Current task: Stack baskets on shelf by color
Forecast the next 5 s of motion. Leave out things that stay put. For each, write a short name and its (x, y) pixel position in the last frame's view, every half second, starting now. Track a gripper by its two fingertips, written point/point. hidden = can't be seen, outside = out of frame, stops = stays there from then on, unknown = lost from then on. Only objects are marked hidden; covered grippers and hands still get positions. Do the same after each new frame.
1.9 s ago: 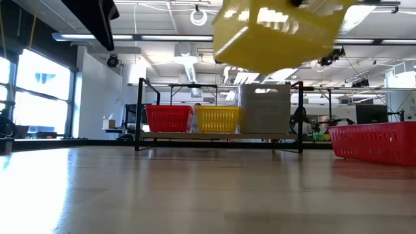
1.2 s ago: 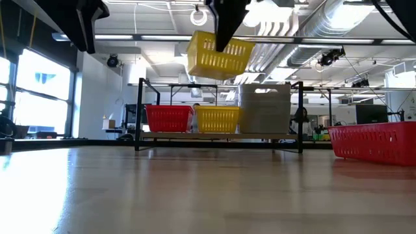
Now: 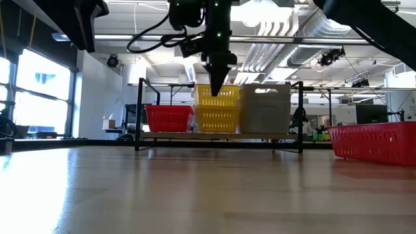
yellow plastic basket: (217, 98) (217, 102) (216, 107) (216, 116) stops
robot's left gripper: (97, 55)/(92, 54) (97, 55)/(92, 54) (97, 55)/(92, 54) (98, 55)/(92, 54) (94, 53)/(91, 52) (87, 49)/(83, 47) (110, 51)/(106, 53) (133, 55)/(133, 52) (165, 36)/(167, 30) (167, 37)/(169, 32) (169, 42)/(171, 38)
robot's right gripper: (214, 95)/(214, 95) (213, 97)/(213, 97) (213, 94)/(213, 93) (226, 59)/(226, 59) (233, 27)/(234, 29) (313, 66)/(312, 65) (364, 92)/(369, 92) (391, 97)/(402, 97) (403, 118)/(415, 116) (408, 127)/outside (413, 143)/outside

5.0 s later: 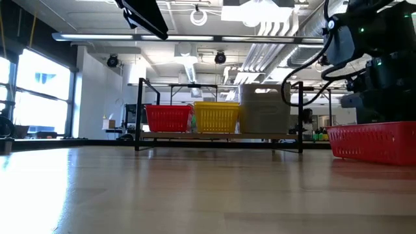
red plastic basket: (379, 143) (368, 142) (314, 118) (258, 94) (213, 75) (180, 61) (166, 58) (157, 57) (154, 59) (155, 64) (159, 62)
robot's left gripper: (169, 42)/(171, 38) (170, 44)/(171, 41) (170, 44)/(172, 40) (167, 37)/(167, 32) (159, 26)/(156, 19) (156, 31)/(151, 26) (155, 48)/(149, 47) (149, 60)/(144, 61) (146, 61)/(146, 61) (139, 62)/(139, 62) (140, 62)/(140, 62)
robot's right gripper: (412, 142)/outside (402, 143)/(402, 143) (337, 109)/(337, 109) (285, 93)/(285, 93) (224, 79)/(224, 79) (201, 64)/(201, 64) (191, 60)/(191, 60) (180, 52)/(180, 52) (181, 53)/(181, 53) (178, 48)/(191, 57) (199, 35)/(211, 43)

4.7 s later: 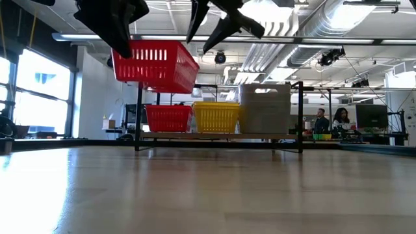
red plastic basket: (155, 66) (161, 60) (167, 58) (172, 70) (173, 86) (173, 101) (172, 103) (170, 116) stops
robot's left gripper: (138, 63)/(138, 63) (145, 56)/(145, 56) (154, 53)/(154, 53) (158, 60)/(158, 60) (159, 78)/(159, 78) (160, 92)/(160, 92) (159, 94)/(159, 94) (159, 93)/(157, 94) (158, 64)/(158, 63) (153, 34)/(154, 28) (132, 33)/(130, 23)
robot's right gripper: (187, 42)/(201, 51) (207, 30)/(219, 37) (226, 23)/(235, 28) (238, 19)/(246, 23) (241, 26)/(248, 28) (241, 26)/(248, 28) (241, 26)/(248, 28) (239, 25)/(246, 27) (242, 27)/(248, 29) (237, 24)/(243, 28) (227, 12)/(234, 19)

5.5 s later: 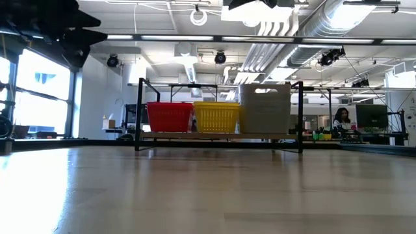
robot's left gripper: (110, 39)/(105, 28) (104, 60)/(100, 50) (106, 65)/(101, 56) stops
robot's right gripper: outside/(227, 9) outside outside outside (323, 6)/(317, 18) (332, 27)/(325, 37) (328, 44)/(321, 53) (327, 54)/(321, 63) stops

